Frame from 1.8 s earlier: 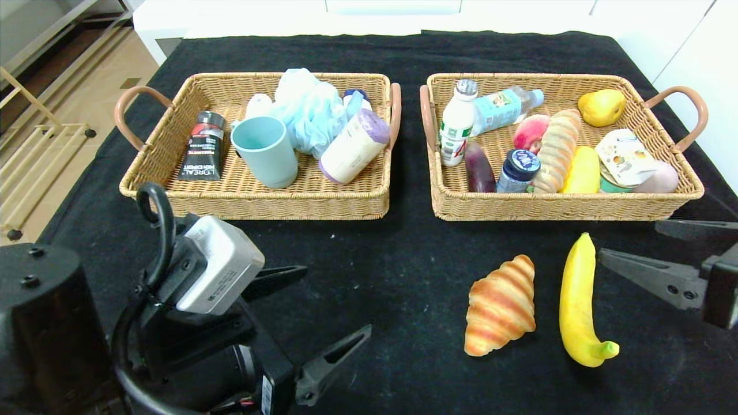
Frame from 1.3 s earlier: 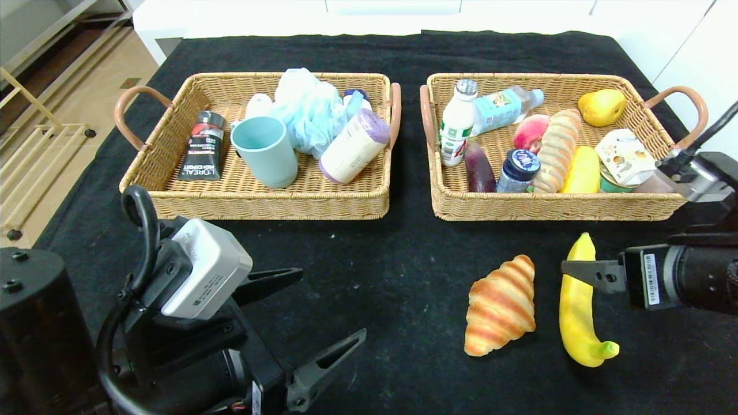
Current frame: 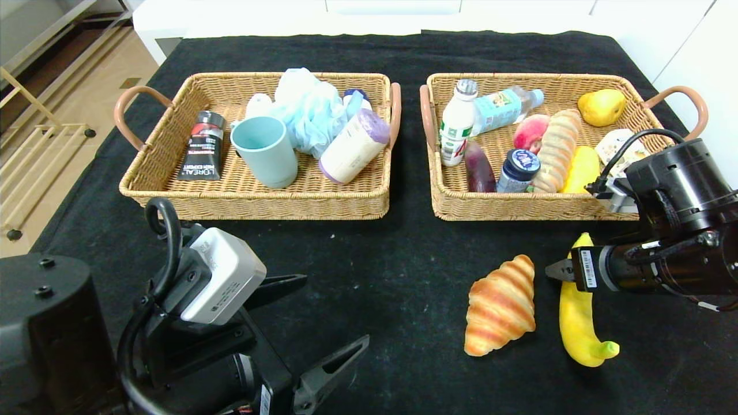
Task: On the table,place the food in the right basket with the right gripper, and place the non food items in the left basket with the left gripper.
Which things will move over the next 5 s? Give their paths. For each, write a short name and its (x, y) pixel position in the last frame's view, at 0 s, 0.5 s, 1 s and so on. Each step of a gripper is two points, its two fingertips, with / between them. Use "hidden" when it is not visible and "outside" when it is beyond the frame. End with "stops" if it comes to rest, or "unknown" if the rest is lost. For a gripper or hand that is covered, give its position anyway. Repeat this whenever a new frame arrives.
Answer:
yellow banana: (579, 304) (595, 311) (595, 311) (603, 300) (627, 230) (639, 162) (622, 122) (616, 122) (620, 133) (623, 142) (623, 142)
left gripper: (307, 278)/(369, 339) (308, 279)/(369, 339) (308, 279)/(369, 339) (308, 278)/(369, 339) (307, 276)/(368, 336) (306, 274)/(368, 333) (306, 270)/(369, 329) stops
right gripper: (545, 271)/(598, 278) (556, 274)/(602, 281) (556, 274)/(602, 281) (566, 259)/(612, 266) (597, 190)/(642, 200) (616, 125)/(659, 139) (610, 89)/(646, 106) (605, 88)/(641, 104) (603, 93)/(643, 109) (600, 103)/(644, 119) (577, 161)/(630, 171)

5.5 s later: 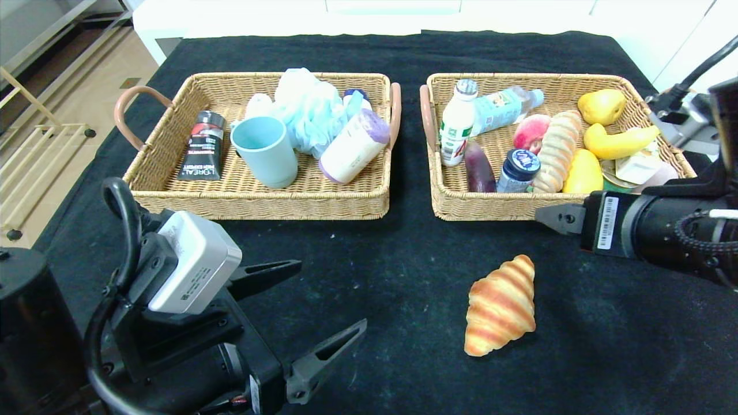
croissant: (502, 305) (502, 305) (502, 305) (502, 305) (500, 305) (500, 306) (501, 307) (507, 304) (533, 257) (557, 166) (553, 105)
right gripper: (534, 213)/(593, 224) (510, 238)/(572, 250) (487, 264)/(551, 275) (465, 287)/(532, 300) (469, 292)/(530, 306) (472, 297)/(529, 311) (475, 299)/(529, 313) (483, 298)/(535, 312) (509, 253)/(563, 267) (530, 164)/(585, 176) (528, 108)/(578, 122)

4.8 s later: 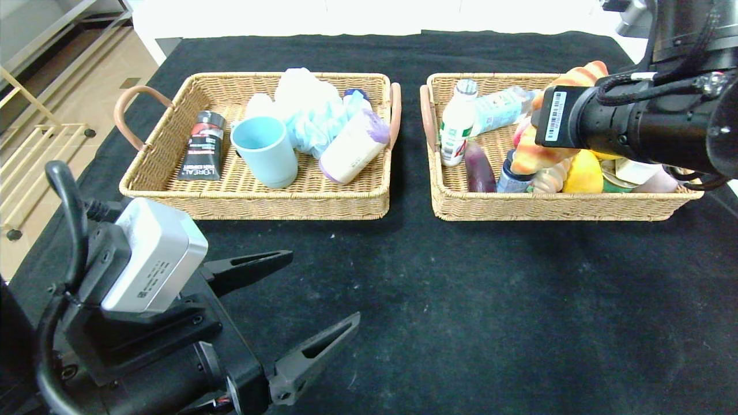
croissant: (557, 118) (547, 93) (537, 92) (534, 98) (526, 106) (503, 126) stops
left gripper: (293, 254)/(359, 315) (292, 252)/(357, 314) (292, 252)/(357, 314) (292, 252)/(357, 314) (292, 253)/(357, 314) (286, 252)/(351, 311) (251, 243)/(318, 292) outside outside outside outside
right gripper: (532, 116)/(583, 130) (522, 100)/(569, 113) (507, 101)/(553, 115) (500, 105)/(551, 120) (494, 106)/(555, 122) (496, 112)/(550, 128) (507, 133)/(525, 153) outside outside outside outside

